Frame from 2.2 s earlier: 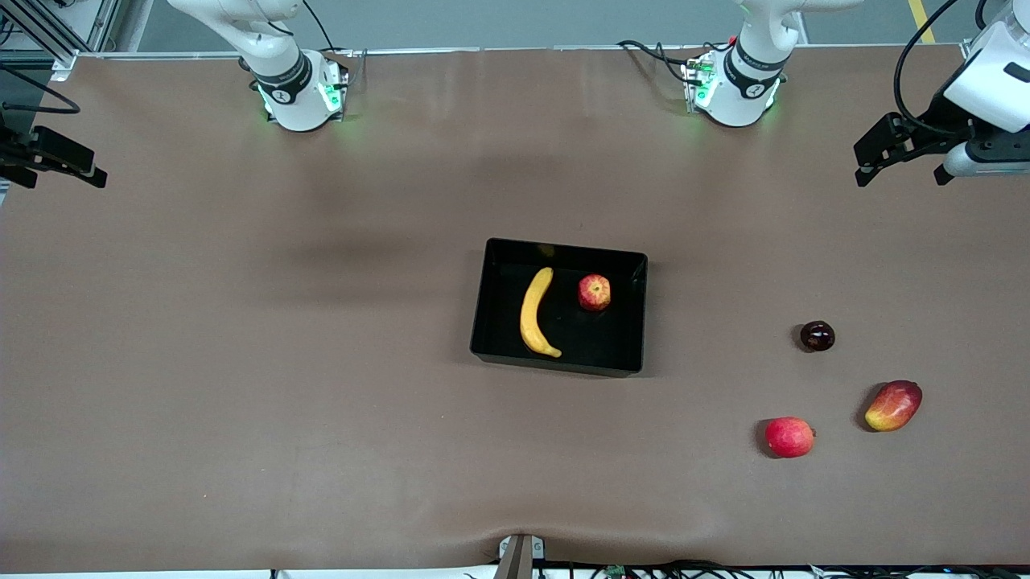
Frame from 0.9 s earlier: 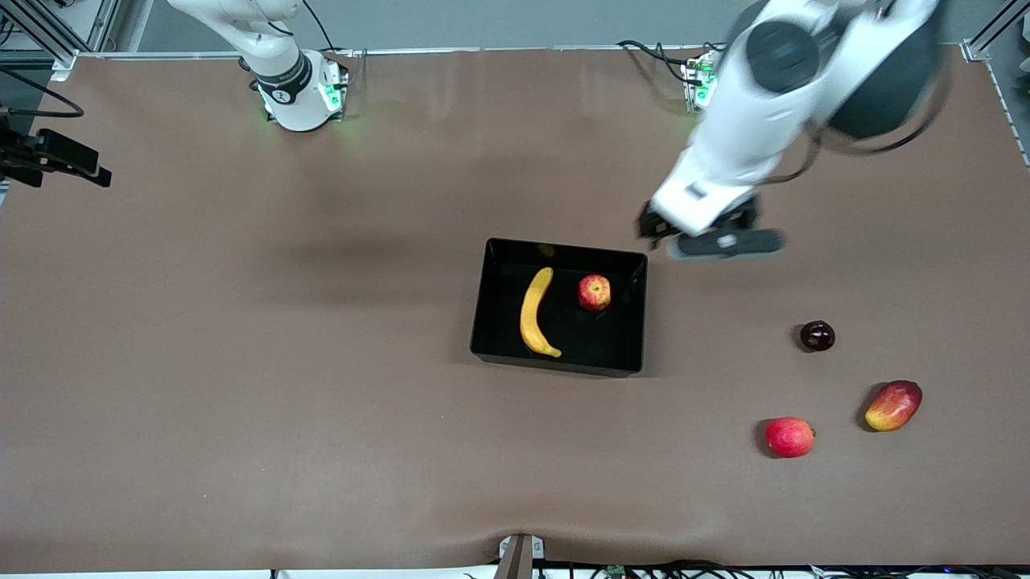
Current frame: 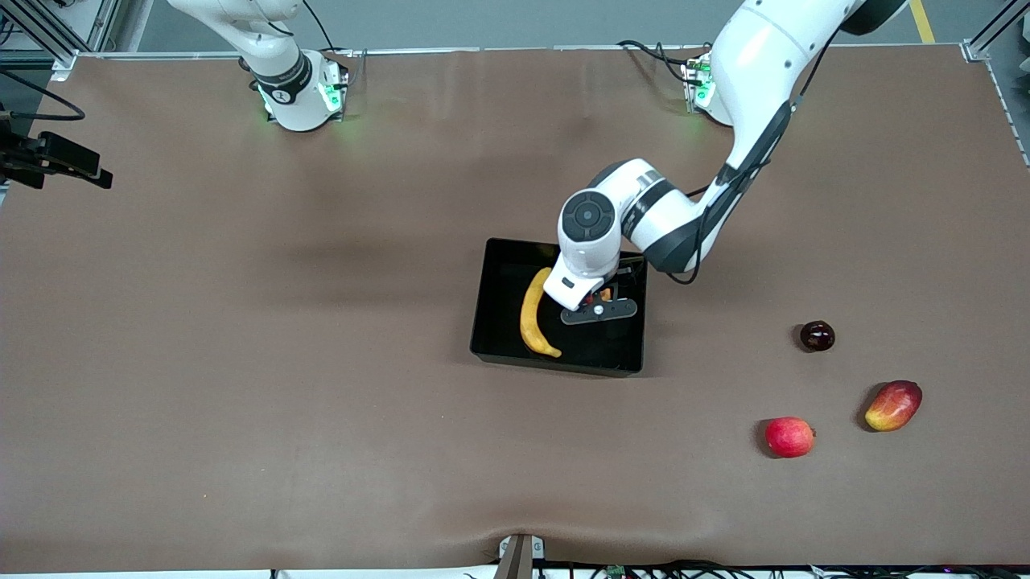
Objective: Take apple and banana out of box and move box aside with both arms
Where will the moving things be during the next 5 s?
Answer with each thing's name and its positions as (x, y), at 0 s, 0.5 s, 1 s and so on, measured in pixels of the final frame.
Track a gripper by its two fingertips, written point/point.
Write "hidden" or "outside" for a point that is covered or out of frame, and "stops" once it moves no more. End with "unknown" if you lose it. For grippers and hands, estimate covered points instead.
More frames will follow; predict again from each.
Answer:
red-yellow apple: (594, 291) (594, 291) (601, 300) (662, 313) (779, 352) (804, 377) (830, 401) stops
robot's left gripper: (570, 295)/(614, 289) (574, 298)/(612, 290) (575, 308)/(605, 303) (635, 318)/(673, 317) (772, 346)/(812, 351) (836, 383)/(873, 389) (821, 402)/(853, 407) (822, 401)/(855, 406) (813, 401)/(863, 409) (673, 357)/(726, 358) (538, 310)/(586, 309)

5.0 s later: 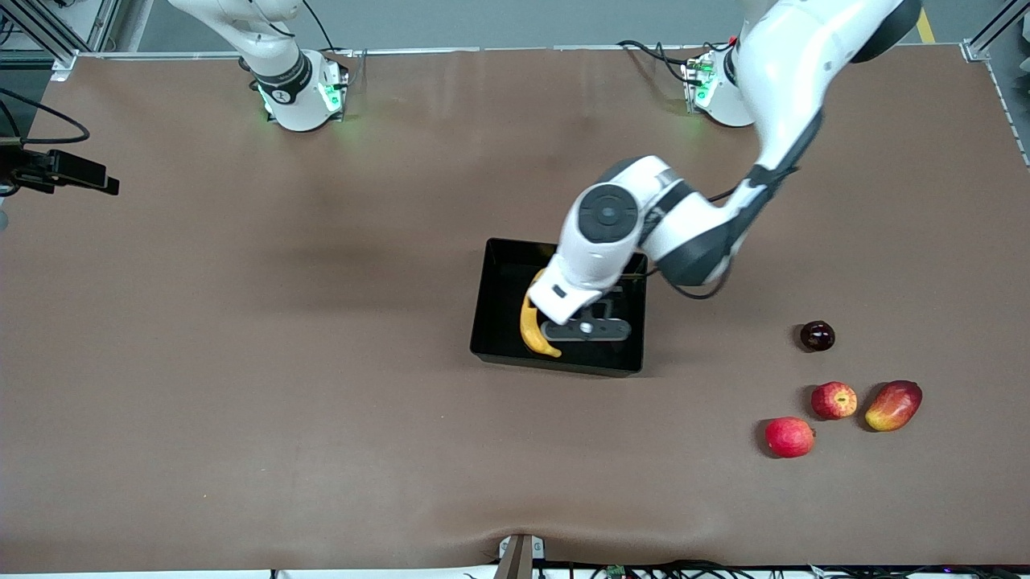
yellow banana: (536, 312) (536, 312) (536, 312) (533, 313) (533, 315) (587, 322) (708, 339) (755, 328) (764, 334) (767, 340) (769, 345)
black box: (560, 306) (560, 306) (560, 306) (560, 306) (560, 306) (560, 306) (560, 306) (560, 306) (560, 306) (510, 320) (432, 327)
robot's left gripper: (544, 310)/(593, 310) (504, 311)/(548, 312) (500, 315)/(541, 317) (501, 316)/(538, 317) (513, 320)/(529, 320) (544, 324)/(563, 324) (672, 345)/(692, 343) (729, 346)/(748, 346) (737, 350)/(755, 351) (746, 351)/(764, 352) (747, 356)/(780, 358)
robot's right gripper: (53, 189)/(113, 190) (48, 195)/(108, 196) (55, 211)/(115, 212) (141, 272)/(192, 274) (190, 284)/(236, 287) (261, 282)/(306, 290) (368, 292)/(412, 300) (450, 297)/(491, 309) (472, 303)/(487, 306) (451, 323)/(453, 324) (344, 321)/(346, 321)

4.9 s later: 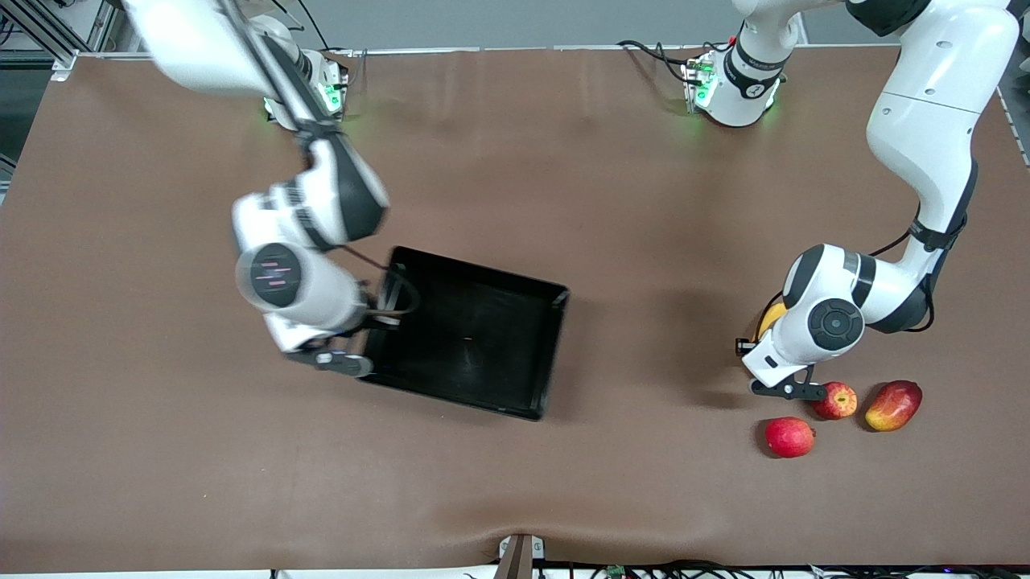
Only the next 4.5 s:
black box: (463, 333) (332, 309) (236, 286) (226, 289) (218, 292) (209, 294) stops
robot's left gripper: (747, 354)/(772, 356) (759, 359)/(810, 362) (822, 342)/(887, 338) (862, 275)/(941, 270) (864, 213)/(942, 207) (866, 195)/(942, 190) (848, 194)/(920, 191) stops
robot's right gripper: (376, 324)/(379, 325) (235, 311)/(237, 312) (153, 307)/(156, 307) (132, 299)/(133, 299) (132, 298)/(152, 294) (68, 350)/(107, 318) (56, 361)/(106, 328) (79, 267)/(140, 249) (52, 157)/(120, 150) (79, 157)/(146, 151)

